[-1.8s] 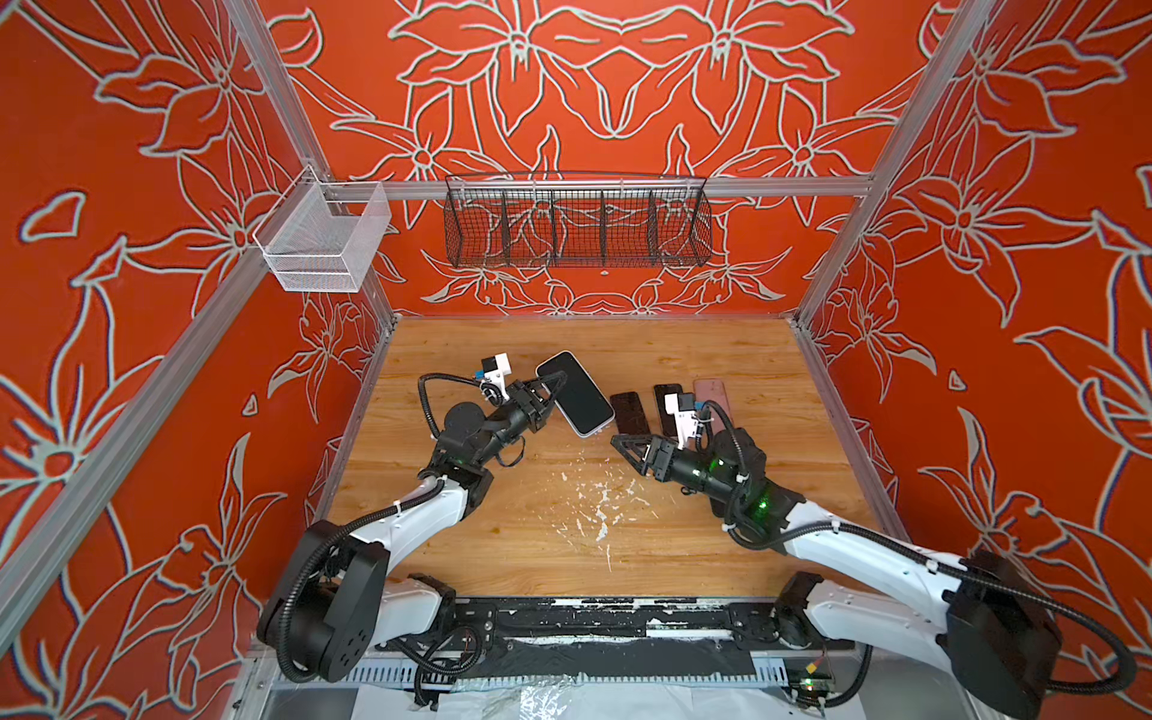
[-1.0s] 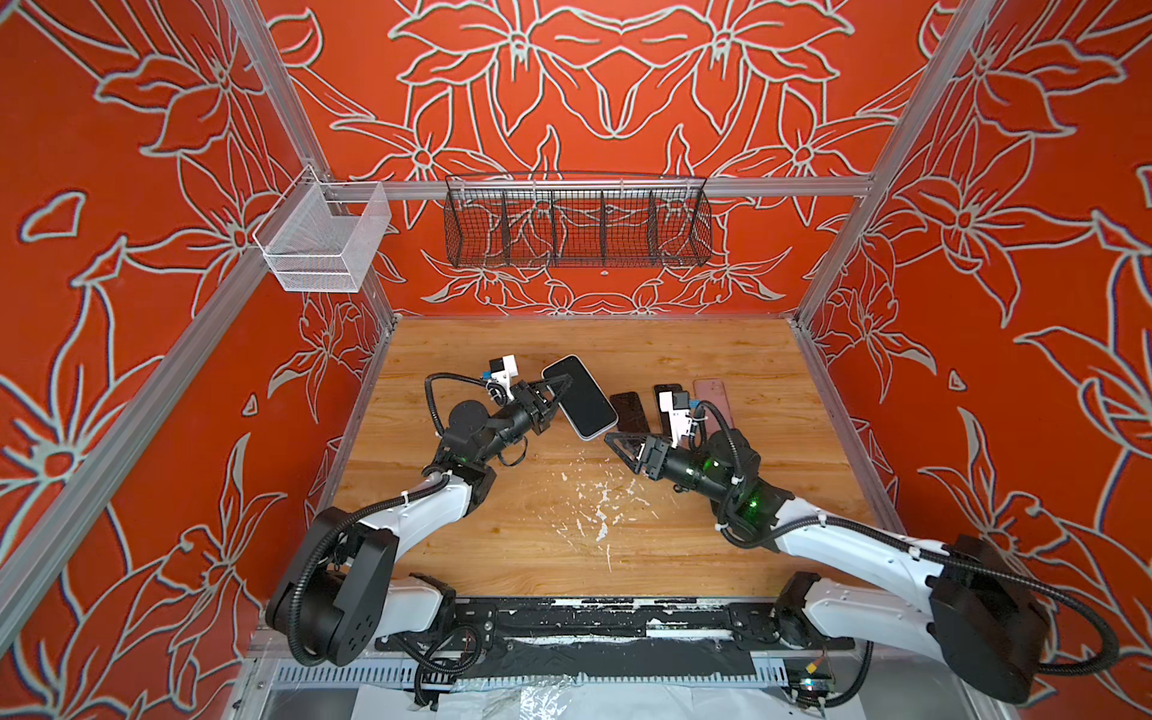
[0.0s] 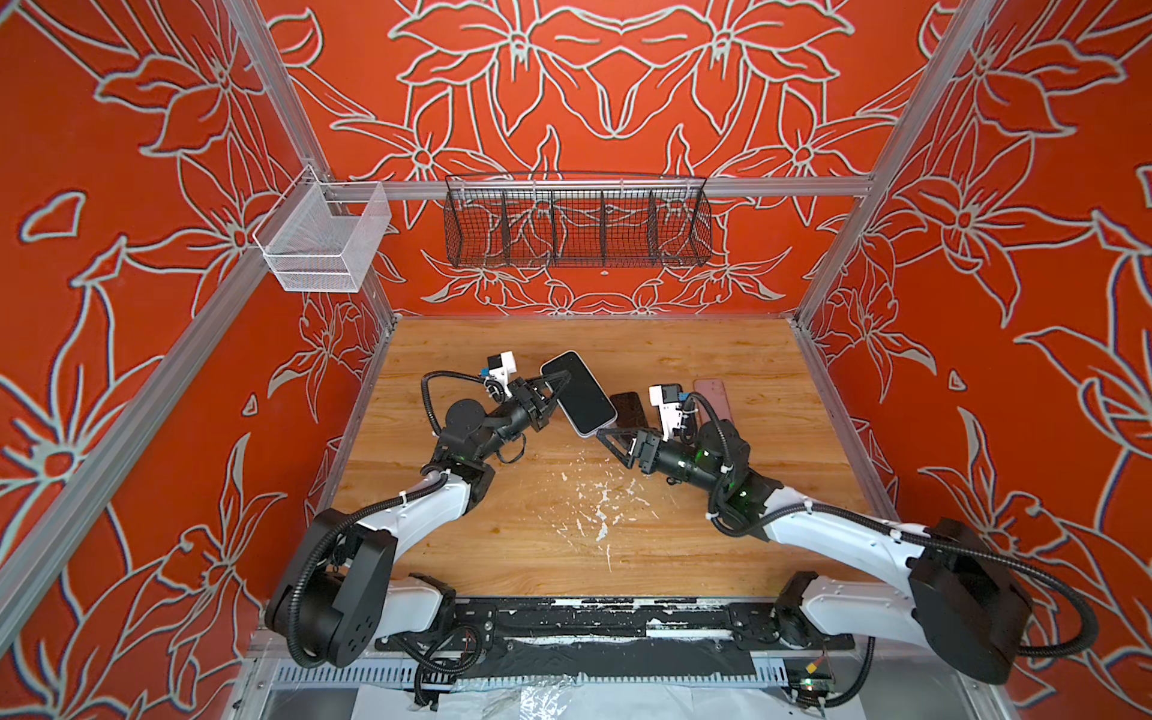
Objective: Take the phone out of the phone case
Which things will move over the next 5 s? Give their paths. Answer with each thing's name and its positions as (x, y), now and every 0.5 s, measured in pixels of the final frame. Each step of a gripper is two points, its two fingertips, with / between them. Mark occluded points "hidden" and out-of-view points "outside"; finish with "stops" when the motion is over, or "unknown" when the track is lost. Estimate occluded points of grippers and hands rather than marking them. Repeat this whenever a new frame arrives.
right gripper: (598, 430)/(607, 445) (595, 433)/(599, 445) (592, 436)/(590, 445) (596, 433)/(593, 442) (598, 430)/(594, 439) (599, 427)/(598, 436) (614, 412)/(608, 423) (615, 406)/(616, 424) (610, 406)/(609, 425) (607, 410)/(606, 430) (619, 419)/(618, 439)

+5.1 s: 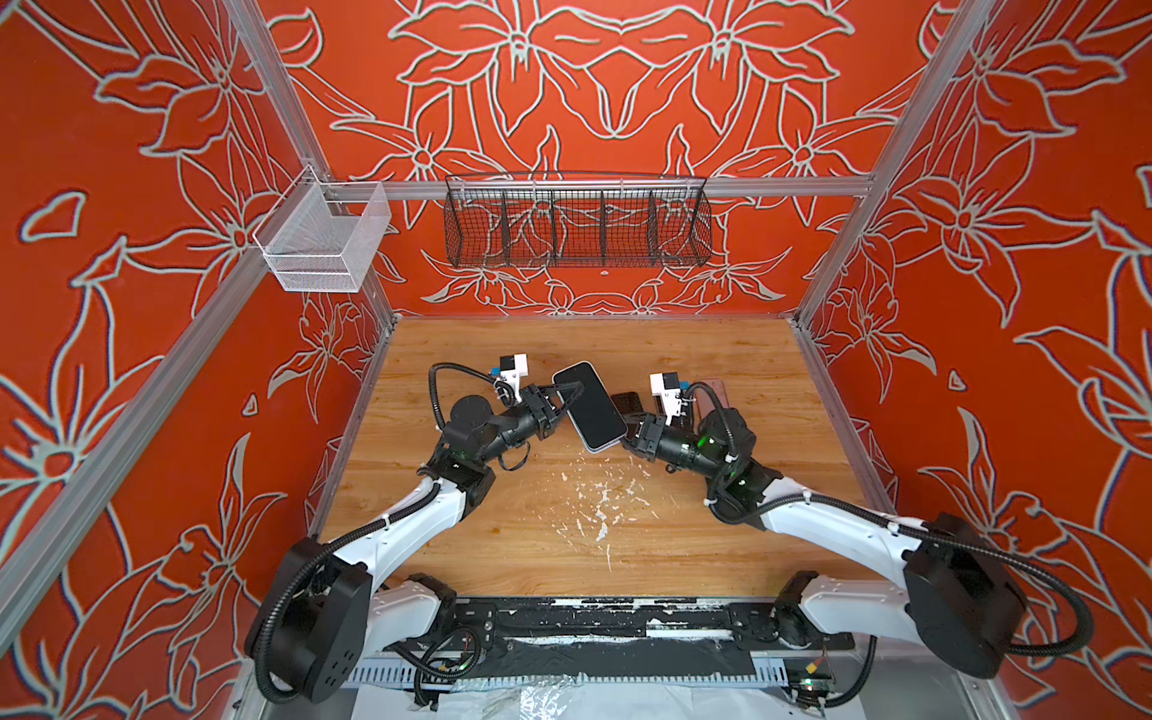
left gripper: (583, 387)/(578, 400) (594, 387)/(587, 401) (587, 382)/(581, 401) (583, 380)/(578, 403) (577, 388)/(574, 410) (575, 395)/(572, 418) (569, 410)/(561, 441) (563, 426)/(562, 466) (564, 409)/(571, 450) (566, 401)/(574, 444) (571, 400)/(580, 443)
right gripper: (621, 421)/(621, 441) (628, 423)/(626, 443) (628, 423)/(628, 443) (626, 423)/(626, 443) (622, 422)/(622, 440) (618, 421)/(618, 439) (613, 421)/(615, 437) (607, 420)/(609, 435) (602, 418)/(604, 432) stops

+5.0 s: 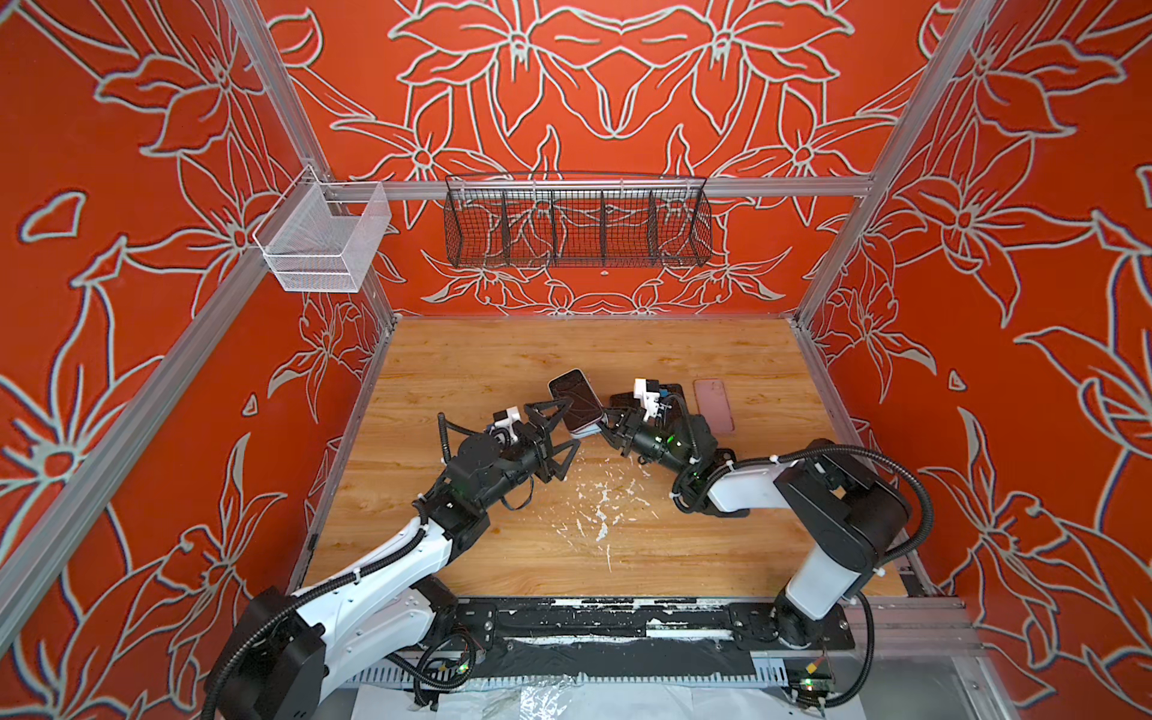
black smartphone: (576, 400) (574, 401) (574, 403) (574, 407) (574, 412) (573, 412) (568, 412) (559, 411) (546, 415) (531, 427) (537, 436)
light blue phone case: (576, 403) (574, 406) (576, 407) (575, 412) (574, 418) (573, 419) (572, 417) (577, 414) (590, 413) (604, 418) (633, 439)
left gripper: (571, 400)/(580, 443) (568, 398)/(577, 441) (570, 401)/(577, 440) (572, 413)/(575, 441) (574, 428)/(572, 443) (568, 430)/(568, 444) (569, 426)/(563, 444) (561, 427)/(554, 445) (550, 430)/(543, 448) (535, 441)/(528, 457) (535, 450)/(529, 466)
right gripper: (599, 418)/(599, 430) (598, 419)/(598, 432) (598, 421)/(598, 432) (598, 427)/(598, 437) (598, 434)/(598, 443) (598, 437)/(599, 446) (595, 432)/(598, 442) (593, 422)/(597, 436) (598, 422)/(604, 431) (613, 427)/(618, 436) (642, 446)/(647, 455)

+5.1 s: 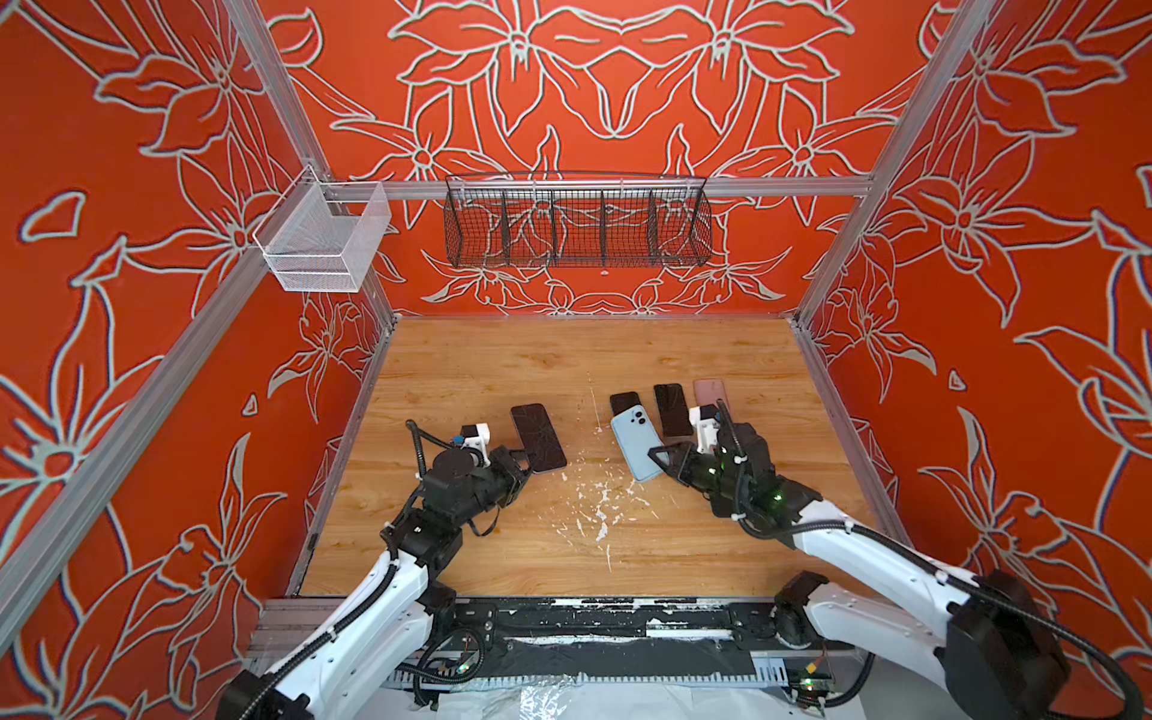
black smartphone: (538, 437) (551, 436) (562, 425) (566, 426) (572, 425) stops
light blue phone case: (639, 443) (669, 483) (682, 499) (671, 495) stops
left gripper: (535, 452)/(529, 468) (546, 451)/(542, 463) (560, 439)/(553, 452) (565, 440)/(557, 451) (569, 437)/(562, 450) (576, 434)/(569, 446) (577, 435)/(570, 446) (572, 427)/(568, 444) (539, 410)/(541, 437) (501, 409)/(505, 441) (491, 428)/(495, 461)
right gripper: (648, 450)/(653, 459) (678, 491)/(683, 500) (689, 509)/(695, 517) (680, 498)/(686, 507) (683, 485)/(695, 506) (684, 484)/(698, 507) (688, 485)/(699, 509) (685, 474)/(696, 499) (702, 441)/(710, 473) (724, 428)/(728, 463) (722, 425)/(725, 463)

